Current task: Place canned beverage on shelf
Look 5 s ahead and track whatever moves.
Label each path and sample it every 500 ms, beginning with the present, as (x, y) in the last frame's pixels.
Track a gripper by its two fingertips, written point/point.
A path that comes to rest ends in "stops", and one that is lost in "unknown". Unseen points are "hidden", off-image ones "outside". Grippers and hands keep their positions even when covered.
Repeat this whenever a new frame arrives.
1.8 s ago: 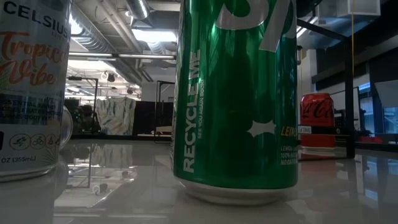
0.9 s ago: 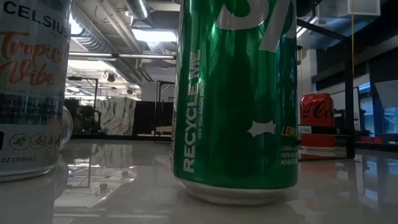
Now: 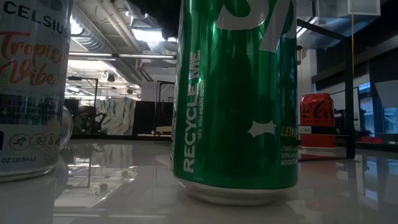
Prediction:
robot's left gripper: (202, 39)/(206, 31) (204, 76)/(211, 73) (199, 89)/(205, 86) (196, 89)/(203, 86) (195, 90)/(202, 89) (193, 85)/(202, 85) (188, 95)/(197, 94) (186, 99)/(196, 98) stops
robot's right gripper: outside outside outside outside outside outside outside/(235, 0) stops

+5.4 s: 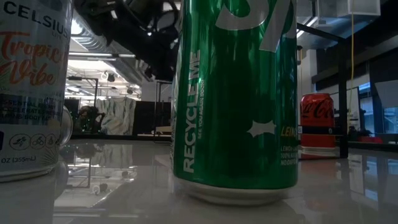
robot's left gripper: (184, 82)/(196, 79) (179, 57)/(190, 50) (153, 35)/(161, 26) (149, 34)/(155, 25) stops
robot's right gripper: outside/(235, 1) outside/(235, 5) (212, 6)/(214, 23) (181, 40)/(188, 51) (174, 62)/(183, 71) (174, 78)/(183, 84) (175, 79)/(182, 83) (176, 79)/(181, 83) (177, 73)/(183, 77) (180, 80)/(185, 83) (180, 82)/(185, 84)

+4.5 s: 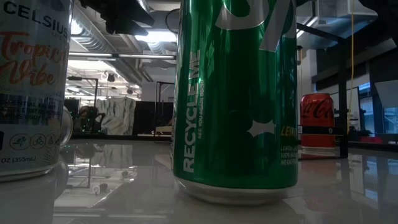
robot's right gripper: (180, 80)/(185, 83) (180, 82)/(185, 84) (180, 82)/(185, 85) (180, 82)/(185, 85) (179, 81)/(186, 85) (178, 71)/(185, 76) (195, 54)/(200, 58) (215, 67)/(218, 72) (214, 80)/(217, 84) (214, 81)/(216, 85) (217, 90)/(219, 93)

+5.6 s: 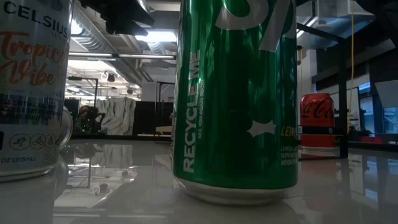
robot's right gripper: (214, 89)/(216, 91) (210, 85)/(210, 88) (209, 84)/(209, 87) (209, 84)/(209, 87) (209, 84)/(209, 87) (209, 84)/(209, 87) (209, 84)/(209, 87) (208, 84)/(209, 87) (208, 83)/(209, 87) (209, 80)/(210, 85) (218, 63)/(218, 71)

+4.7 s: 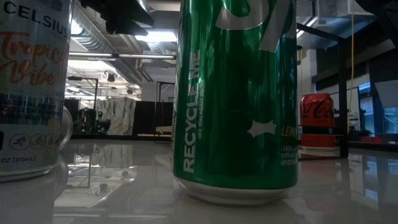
silver and red soda can: hidden hidden hidden hidden hidden hidden hidden hidden hidden (300, 94) (291, 54)
robot's right gripper: (212, 73)/(212, 79) (227, 58)/(224, 67) (265, 28)/(260, 42) (295, 68)/(292, 75) (314, 90)/(304, 95) (324, 111)/(312, 111) (315, 114)/(305, 113) (316, 114)/(306, 113) (314, 113)/(306, 113) (306, 92)/(300, 92) (286, 43)/(279, 47)

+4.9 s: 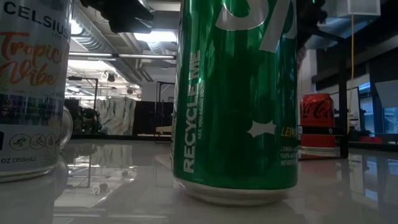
silver and red soda can: (291, 54) hidden hidden hidden (286, 68) (288, 85) (286, 85) (286, 88) (285, 91) stops
robot's right gripper: (290, 52)/(285, 55) (283, 15)/(271, 27) (281, 30)/(266, 44) (274, 48)/(261, 60) (281, 63)/(267, 73) (286, 62)/(269, 71) (285, 63)/(268, 72) (283, 65)/(267, 72) (285, 71)/(268, 77) stops

